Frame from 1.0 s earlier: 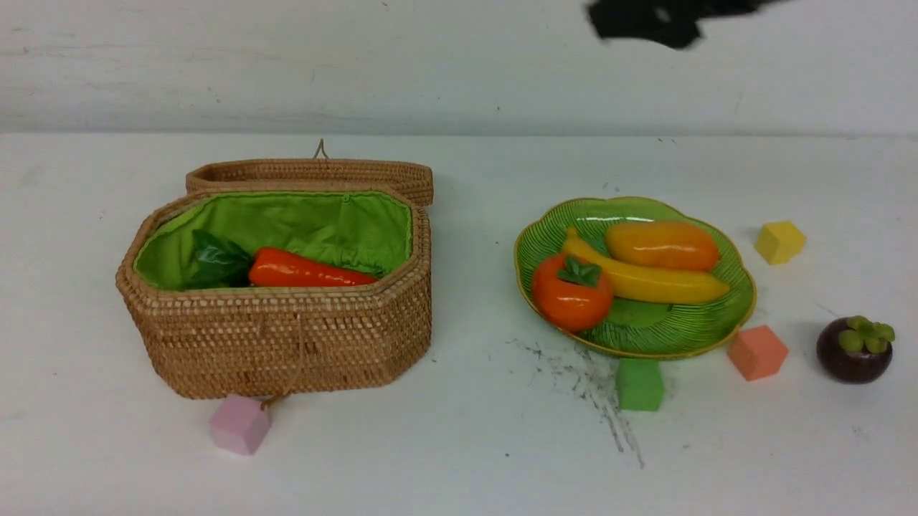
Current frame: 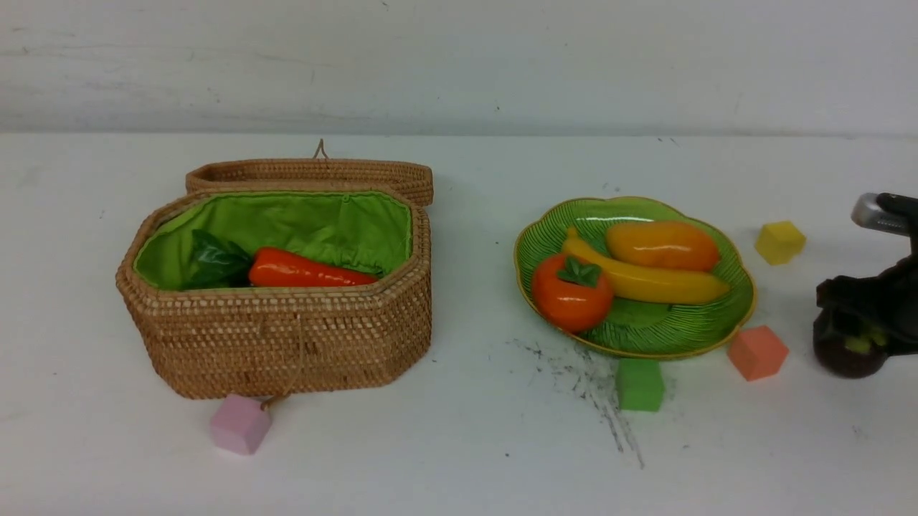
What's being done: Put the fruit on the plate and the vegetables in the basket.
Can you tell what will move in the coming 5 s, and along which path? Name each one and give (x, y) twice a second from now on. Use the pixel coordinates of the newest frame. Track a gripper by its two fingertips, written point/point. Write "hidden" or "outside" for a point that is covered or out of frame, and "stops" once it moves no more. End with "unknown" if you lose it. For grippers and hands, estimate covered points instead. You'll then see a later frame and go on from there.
dark purple mangosteen: (849, 345) (760, 327) (646, 304) (643, 315) stops
robot's right gripper: (816, 336)/(878, 347) (738, 231)/(789, 220) (624, 318)/(663, 298) (632, 308)/(681, 291) (845, 227)/(887, 223) outside outside outside outside outside outside

